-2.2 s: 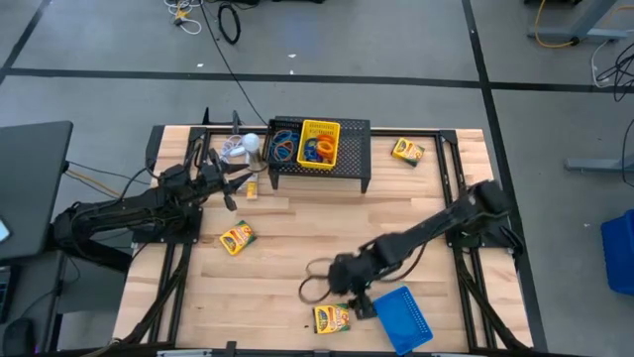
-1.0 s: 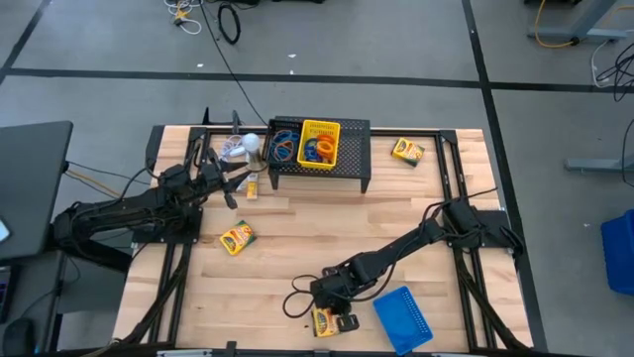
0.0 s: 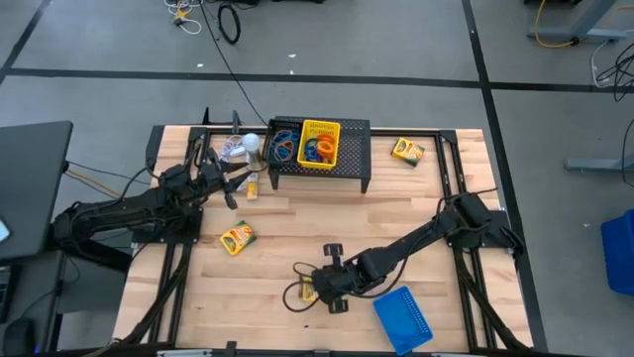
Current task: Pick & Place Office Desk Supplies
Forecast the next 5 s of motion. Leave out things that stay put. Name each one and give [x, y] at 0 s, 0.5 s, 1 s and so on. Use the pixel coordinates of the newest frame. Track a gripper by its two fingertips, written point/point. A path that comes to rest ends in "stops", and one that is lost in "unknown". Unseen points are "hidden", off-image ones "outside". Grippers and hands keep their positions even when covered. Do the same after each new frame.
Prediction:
yellow and green crayon box: [317, 289] [310, 267] [296, 242] [284, 209] [279, 192] [280, 184] [282, 184] [284, 189] [286, 194] [287, 201] [294, 206]
robot's left gripper: [249, 164]/[253, 171] [251, 167]/[254, 174] [255, 187]/[254, 195] [255, 200]/[251, 211] [266, 199]/[264, 219] [275, 194]/[274, 215] [277, 180]/[277, 199] [284, 191]/[284, 197] [286, 201]/[286, 201] [287, 202]/[287, 202] [290, 206]/[290, 206]
robot's right gripper: [320, 279]/[320, 279] [314, 261]/[314, 261] [303, 243]/[303, 243] [295, 208]/[295, 208] [291, 187]/[291, 187] [290, 186]/[290, 186] [288, 190]/[288, 190] [285, 195]/[285, 195] [286, 194]/[286, 194] [292, 200]/[292, 200] [318, 220]/[319, 218]

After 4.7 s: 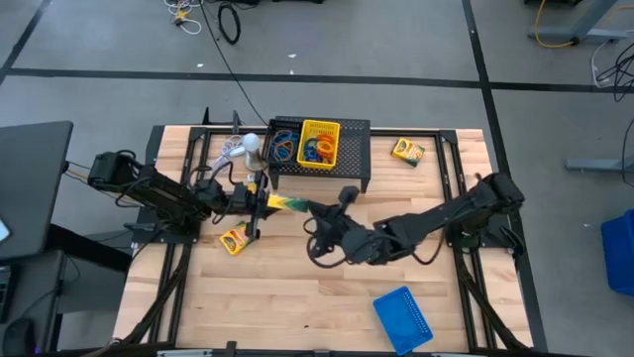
yellow and green crayon box: [287, 203] [299, 208] [308, 216] [318, 223] [326, 229] [330, 234] [343, 256] [370, 290] [388, 307] [377, 305] [357, 289]
blue plastic basket: [402, 319] [402, 319] [402, 319] [402, 319] [402, 319] [402, 319] [402, 319] [402, 319] [402, 320] [393, 315] [368, 295]
robot's left gripper: [287, 204]/[287, 204] [293, 211]/[293, 211] [316, 229]/[316, 229] [328, 231]/[328, 231] [332, 231]/[332, 231] [330, 243]/[330, 245] [317, 270]/[311, 277] [318, 272]/[312, 279] [324, 263]/[319, 271] [327, 251]/[323, 259] [323, 241]/[320, 250]
robot's right gripper: [306, 201]/[306, 201] [326, 235]/[327, 224] [333, 238]/[336, 218] [338, 244]/[342, 225] [336, 238]/[339, 222] [336, 238]/[337, 231] [345, 255]/[346, 247] [374, 301]/[373, 292] [392, 314]/[391, 306] [382, 316]/[382, 308] [361, 293]/[361, 286]

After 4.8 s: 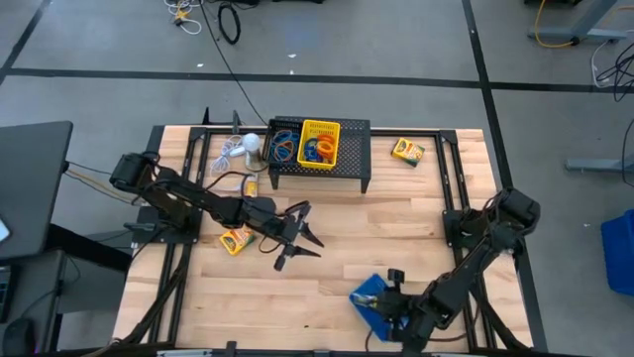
yellow and green crayon box: [366, 300] [344, 271] [327, 244] [323, 237] [325, 234] [333, 242] [340, 248] stops
blue plastic basket: [379, 306] [350, 277] [331, 249] stops
robot's left gripper: [324, 247]/[321, 255] [319, 229]/[317, 239] [293, 199]/[293, 209] [258, 174]/[260, 183] [253, 179]/[255, 187] [253, 179]/[255, 187] [258, 196]/[257, 204] [285, 223]/[282, 231] [310, 244]/[310, 244] [326, 252]/[326, 252] [331, 254]/[331, 254]
robot's right gripper: [370, 307]/[371, 299] [343, 276]/[343, 269] [328, 251]/[328, 244] [323, 242]/[322, 235] [324, 239]/[322, 233] [335, 247]/[330, 242] [342, 254]/[337, 250] stops

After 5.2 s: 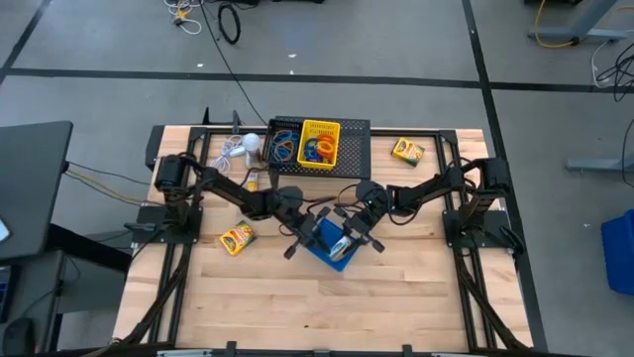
robot's left gripper: [331, 252]/[331, 252] [328, 248]/[328, 248] [331, 251]/[331, 251] [331, 250]/[331, 250] [330, 250]/[330, 250] [327, 249]/[326, 249] [320, 239]/[320, 239] [301, 192]/[301, 192] [276, 202]/[276, 203] [280, 174]/[280, 176] [275, 169]/[275, 170]
robot's right gripper: [342, 255]/[337, 250] [343, 258]/[338, 253] [344, 259]/[339, 255] [342, 262]/[332, 250] [339, 260]/[332, 252] [336, 262]/[327, 251] [335, 243]/[328, 230] [363, 211]/[366, 198] [385, 183]/[391, 173] [397, 170]/[403, 161] [394, 162]/[398, 152]

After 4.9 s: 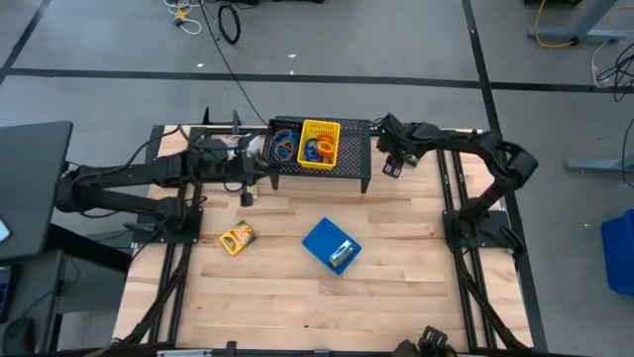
yellow and green crayon box: [408, 152] [407, 161] [407, 171] [403, 190] [392, 238] [390, 257] [390, 257] [389, 256] [387, 253] [389, 261] [374, 286]
robot's left gripper: [276, 171]/[276, 172] [275, 169]/[275, 170] [275, 169]/[275, 170] [276, 172]/[276, 173] [277, 183]/[277, 184] [288, 207]/[288, 208] [294, 219]/[294, 220] [297, 210]/[297, 212] [299, 207]/[298, 209] [298, 214]/[298, 216] [297, 222]/[296, 225]
robot's right gripper: [392, 160]/[397, 150] [400, 163]/[404, 153] [407, 163]/[407, 162] [400, 192]/[400, 192] [392, 242]/[392, 242] [389, 275]/[389, 275] [380, 289]/[379, 286] [382, 281]/[380, 266] [379, 269]/[379, 258] [380, 271]/[380, 271] [370, 294]/[370, 294]

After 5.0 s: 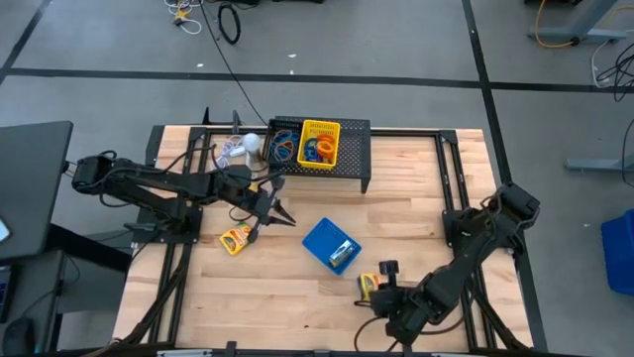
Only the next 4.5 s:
yellow and green crayon box: [374, 286] [351, 295] [331, 283] [311, 272] [301, 267] [292, 266] [294, 263] [308, 249] [321, 228] [327, 220]
robot's left gripper: [297, 222]/[296, 225] [292, 239]/[289, 243] [305, 247]/[293, 261] [307, 246]/[296, 261] [308, 246]/[298, 260] [301, 258]/[293, 268] [300, 261]/[294, 268] [311, 247]/[306, 255] [321, 223]/[321, 231] [322, 217]/[323, 225]
robot's right gripper: [370, 294]/[370, 294] [349, 306]/[349, 306] [323, 290]/[323, 290] [314, 288]/[314, 288] [307, 276]/[307, 276] [303, 269]/[303, 269] [302, 260]/[302, 260] [322, 246]/[321, 240] [337, 233]/[337, 216] [335, 225]/[332, 209]

